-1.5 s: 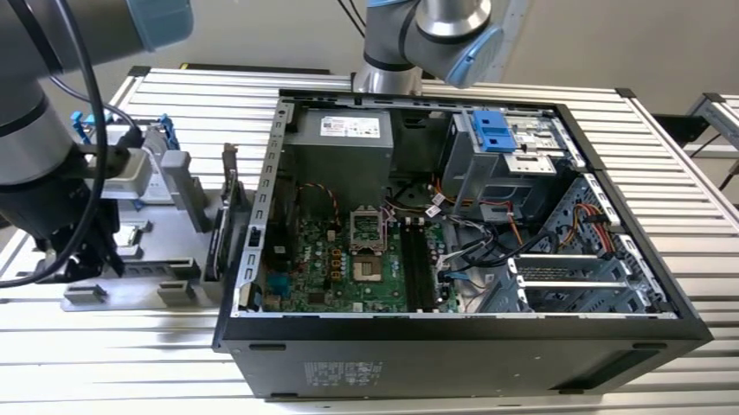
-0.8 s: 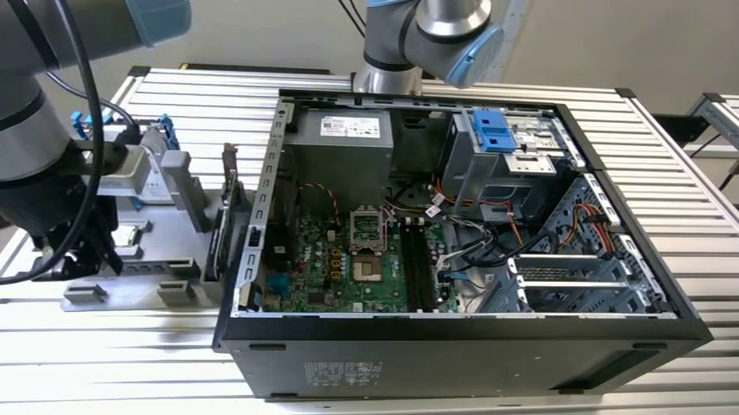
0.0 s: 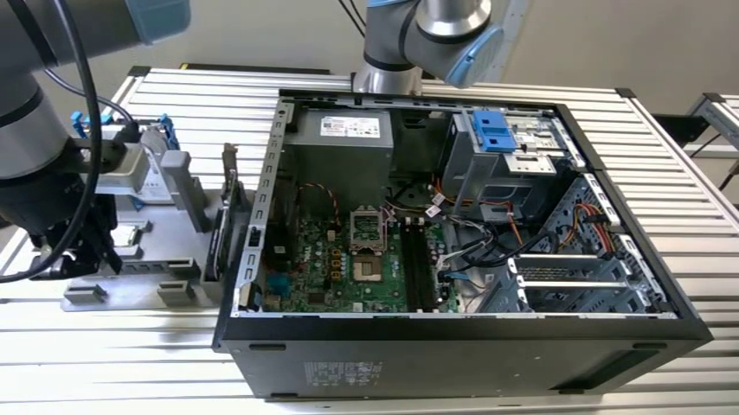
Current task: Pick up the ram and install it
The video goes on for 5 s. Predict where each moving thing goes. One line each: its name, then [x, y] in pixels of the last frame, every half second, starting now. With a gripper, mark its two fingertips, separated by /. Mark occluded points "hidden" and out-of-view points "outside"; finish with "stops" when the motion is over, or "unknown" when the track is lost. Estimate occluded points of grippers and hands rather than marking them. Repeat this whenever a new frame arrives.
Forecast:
RAM module: [133, 266] [132, 266] [131, 265] [131, 264] [130, 264] [129, 263] [128, 262] [127, 260] [125, 259] [118, 258] [111, 256]
gripper: [111, 271]/[111, 271] [111, 271]/[111, 271] [109, 270]/[109, 270] [108, 268]/[108, 268] [106, 266]/[106, 266] [105, 265]/[105, 265] [104, 264]/[104, 264] [103, 263]/[103, 263] stops

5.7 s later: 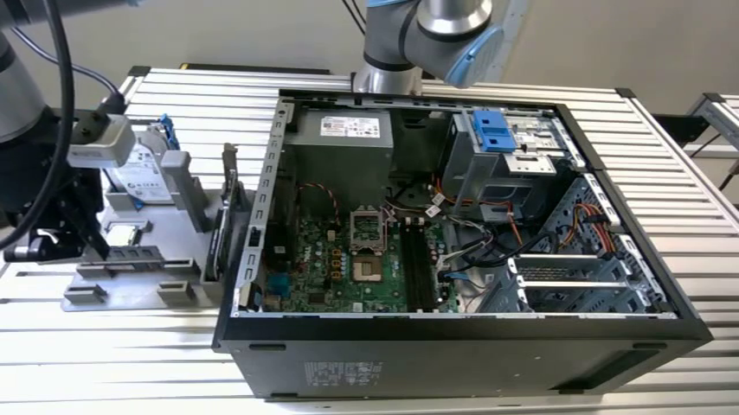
RAM module: [102, 254] [100, 253] [98, 252] [97, 250] [95, 250] [94, 248] [94, 247] [92, 245] stops
gripper: [98, 257]/[98, 257] [97, 256]/[97, 256] [96, 255]/[96, 255] [95, 254]/[95, 254] [94, 252]/[94, 252] [92, 251]/[92, 251] [91, 249]/[91, 249] [90, 248]/[90, 248] stops

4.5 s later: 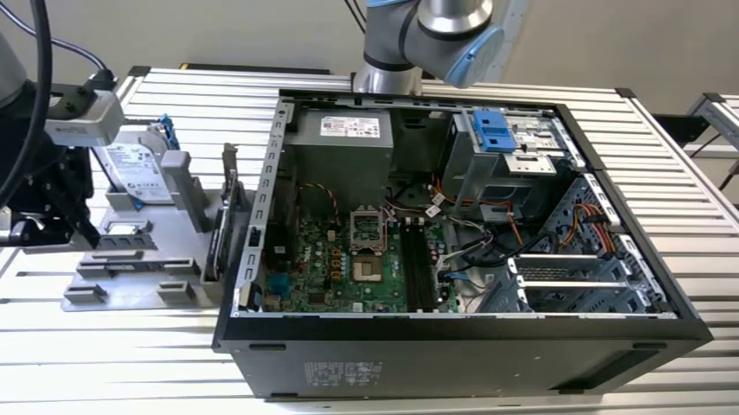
RAM module: [89, 243] [88, 242] [87, 242] [86, 241] [85, 240] [84, 239] [84, 239] [83, 238] [81, 236] [79, 233] [76, 230]
gripper: [87, 245]/[87, 245] [86, 244]/[86, 244] [85, 243]/[85, 243] [84, 242]/[84, 242] [84, 241]/[84, 241] [83, 240]/[83, 240] [82, 240]/[82, 240] [82, 239]/[82, 239] [81, 238]/[81, 238] [79, 235]/[79, 235] [76, 232]/[76, 232]

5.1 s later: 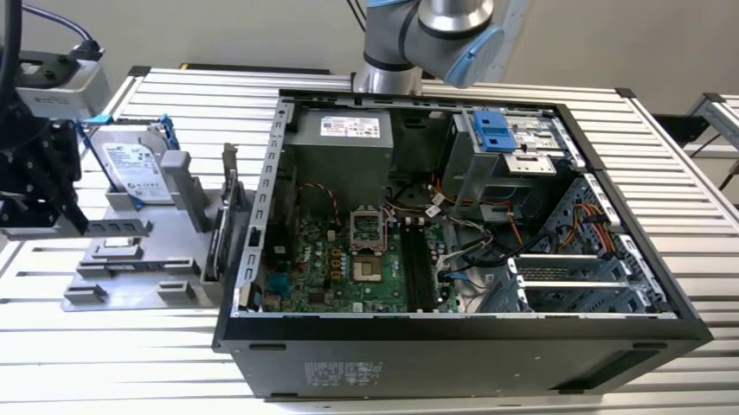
RAM module: [75, 229] [71, 226] [68, 223] [66, 220] [63, 218] [60, 216] [57, 212] [55, 209] [52, 206] [49, 202] [46, 199]
gripper: [75, 231]/[75, 231] [72, 227]/[72, 227] [69, 224]/[69, 224] [67, 221]/[67, 221] [65, 219]/[65, 219] [63, 217]/[63, 217] [60, 214]/[60, 214] [58, 211]/[58, 211] [54, 207]/[54, 207] [51, 204]/[51, 204] [48, 200]/[48, 200]

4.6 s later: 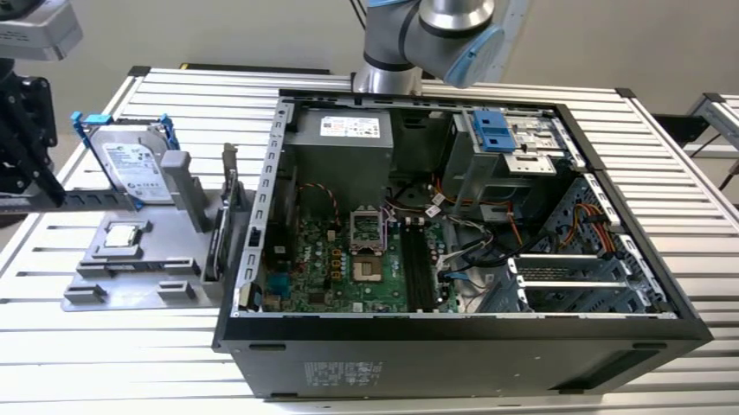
RAM module: [48, 202] [46, 199] [43, 196] [41, 192] [38, 189] [36, 186] stops
gripper: [51, 203]/[51, 203] [48, 200]/[48, 200] [45, 197]/[45, 197] [43, 193]/[43, 193] [40, 191]/[40, 191] [38, 188]/[38, 188] [35, 185]/[35, 185] [34, 184]/[34, 184] [34, 184]/[34, 184] [41, 184]/[41, 184] [42, 184]/[42, 184]

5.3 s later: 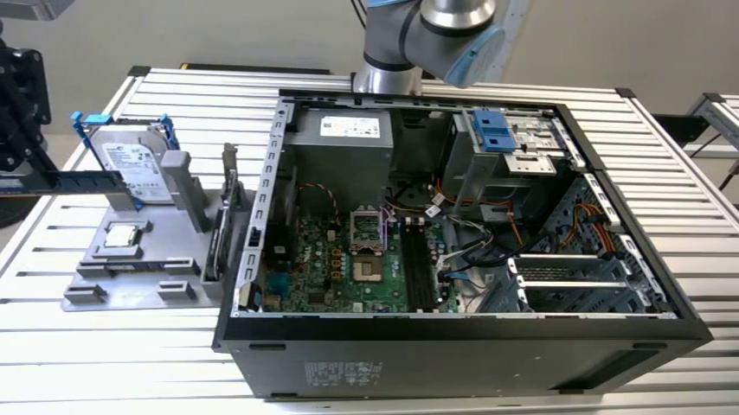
RAM module: [40, 183] [43, 183] [49, 183] [58, 183] [67, 183] [75, 183] [84, 183] [92, 183] [100, 183] [108, 183] [115, 183]
gripper: [43, 184]/[43, 184] [47, 184]/[47, 184] [50, 184]/[50, 184] [59, 184]/[59, 184] [68, 184]/[68, 184] [77, 185]/[77, 185] [85, 185]/[85, 185] [95, 185]/[95, 185] [104, 184]/[104, 184] [112, 184]/[112, 184] [121, 183]/[121, 183]

